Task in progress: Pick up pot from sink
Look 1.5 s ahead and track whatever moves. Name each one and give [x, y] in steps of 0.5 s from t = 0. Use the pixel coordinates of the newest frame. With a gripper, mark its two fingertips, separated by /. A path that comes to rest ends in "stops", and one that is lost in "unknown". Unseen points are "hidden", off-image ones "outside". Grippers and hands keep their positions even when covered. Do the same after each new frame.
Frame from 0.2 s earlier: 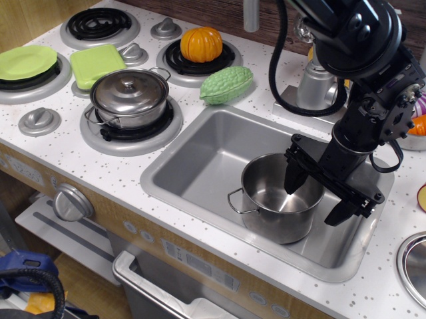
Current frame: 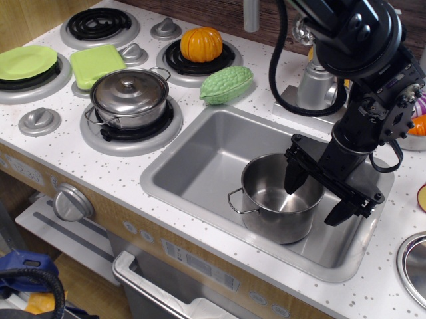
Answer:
open steel pot: [280, 198] [280, 198] [280, 198] [268, 196]
black robot gripper: [289, 193]/[329, 223] [282, 211]/[319, 245] [282, 220]/[304, 243] [279, 222]/[288, 234]

